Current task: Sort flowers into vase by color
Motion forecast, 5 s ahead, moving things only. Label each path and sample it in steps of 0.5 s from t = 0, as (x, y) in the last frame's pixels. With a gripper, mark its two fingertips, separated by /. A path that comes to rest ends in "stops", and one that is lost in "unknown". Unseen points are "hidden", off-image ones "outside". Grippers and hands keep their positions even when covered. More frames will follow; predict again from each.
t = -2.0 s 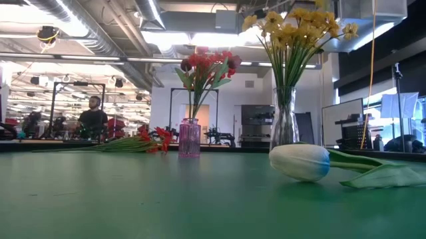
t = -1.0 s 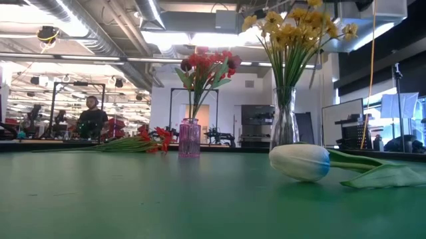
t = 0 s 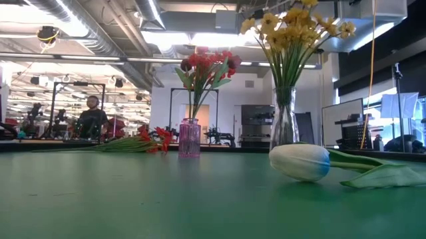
clear glass vase: (285, 122) (282, 123) (269, 127) (266, 127) (266, 127) (268, 127) stops
yellow flower bunch: (291, 49) (288, 51) (272, 60) (270, 62) (268, 62) (268, 62) (269, 61) (272, 59) stops
white and blue tulip: (304, 33) (300, 30) (293, 28) (286, 28) (280, 30) (275, 39) (271, 49) stops
robot's right gripper: outside (306, 5)/(306, 5) (294, 36)/(294, 36) (284, 35)/(284, 35) (274, 38)/(274, 38) (268, 72)/(268, 72) (273, 54)/(274, 59) (305, 23)/(302, 36) outside outside outside/(411, 123)

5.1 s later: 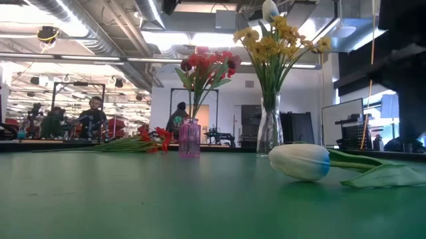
white and blue tulip: (345, 167) (345, 167) (350, 163) (354, 44) (384, 23) (354, 28) (325, 33) (303, 36) (291, 35) (285, 36) (280, 37)
robot's left gripper: outside (236, 5)/outside (236, 3)/outside outside stops
robot's right gripper: outside/(412, 140) outside/(403, 175) outside (365, 31)/(363, 32) outside outside outside outside outside outside (282, 3)/(282, 3)

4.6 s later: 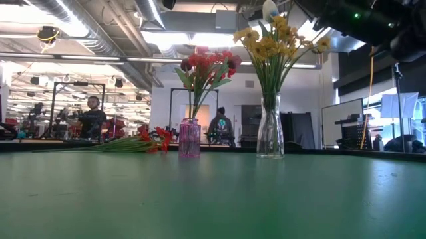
clear glass vase: (270, 127) (270, 127) (270, 127) (273, 127) (276, 127) (278, 127) (280, 127) (288, 127) (291, 127) (293, 127) (297, 127)
yellow flower bunch: (273, 59) (271, 59) (269, 59) (271, 61) (276, 61) (280, 61) (284, 61) (296, 60) (294, 60) (296, 60) (301, 60)
white and blue tulip: (270, 50) (269, 50) (267, 50) (269, 51) (275, 51) (280, 51) (284, 51) (297, 51) (296, 51) (297, 51) (304, 51)
white and blue tulip: (284, 37) (278, 37) (273, 38) (271, 45) (281, 47) (292, 49) (298, 50) (312, 50) (309, 49) (311, 49) (317, 49)
robot's left gripper: outside outside outside outside outside outside outside (229, 9)/(235, 0) (228, 10)/(234, 2) (225, 15)/(232, 6) (225, 15)/(232, 6)
robot's right gripper: outside (278, 9)/(278, 9) (268, 42)/(268, 42) (267, 55)/(267, 55) (279, 45)/(278, 47) (289, 56)/(286, 60) (297, 55)/(292, 63) (306, 47)/(302, 57) (298, 54)/(295, 62) (306, 57)/(303, 65) (312, 37)/(308, 48)

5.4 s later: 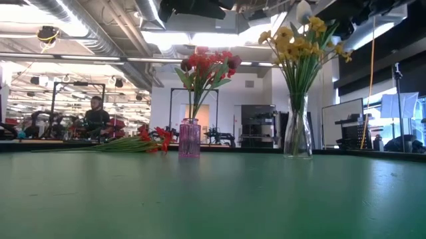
robot's left gripper: (225, 15)/(232, 7) (225, 15)/(232, 7) (198, 30)/(203, 25) (145, 74)/(150, 75) (137, 90)/(142, 92) (129, 111)/(134, 111) (111, 120)/(117, 119) (106, 124)/(112, 124) (109, 123)/(114, 123) (106, 125)/(112, 125) (99, 141)/(110, 143)
robot's right gripper: (314, 18)/(309, 31) (317, 1)/(312, 16) outside outside outside outside/(358, 0) (354, 7)/(349, 13) (346, 16)/(345, 20) (345, 22)/(345, 25) outside outside

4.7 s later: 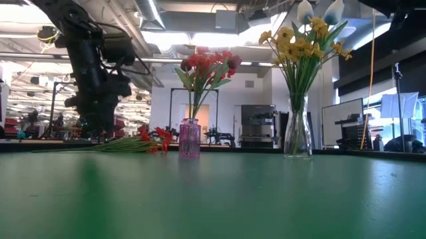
red flower bunch with grassy leaves: (123, 144) (123, 144) (130, 122) (139, 94) (146, 71) hidden (181, 25) (195, 32) (200, 42) (200, 42) (201, 52)
robot's left gripper: (103, 132)/(111, 131) (96, 147)/(107, 150) (95, 154)/(104, 156) (113, 137)/(114, 137) (141, 67)/(141, 67) outside (180, 19)/(180, 19) (198, 47)/(198, 46) (200, 68)/(201, 68) (201, 65)/(201, 65) (199, 76)/(199, 76)
robot's right gripper: outside outside (354, 5)/(354, 6) (354, 6)/(354, 6) (353, 13)/(353, 13) (353, 14)/(353, 14) (353, 17)/(353, 18) (353, 19)/(353, 19) stops

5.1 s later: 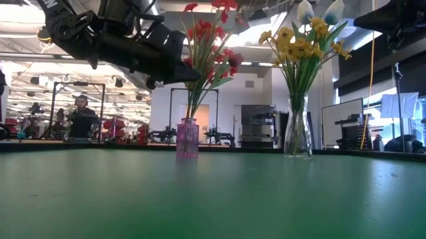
red flower bunch with grassy leaves: (202, 54) (200, 69) (201, 72) stops
robot's left gripper: (199, 77)/(199, 77) (194, 93)/(194, 93) (192, 94)/(196, 92) (179, 79)/(184, 75) (165, 28)/(166, 23) outside (133, 2)/(133, 2) (127, 7)/(127, 7) (119, 4)/(119, 4) (116, 5)/(116, 5) (115, 17)/(115, 17)
robot's right gripper: (353, 22)/(353, 22) (353, 24)/(353, 24) (352, 25)/(352, 25) (352, 25)/(352, 25) (358, 11)/(358, 11) (360, 16)/(360, 16) (345, 34)/(345, 34) (342, 20)/(342, 20) outside (336, 32)/(336, 32) (340, 50)/(340, 50)

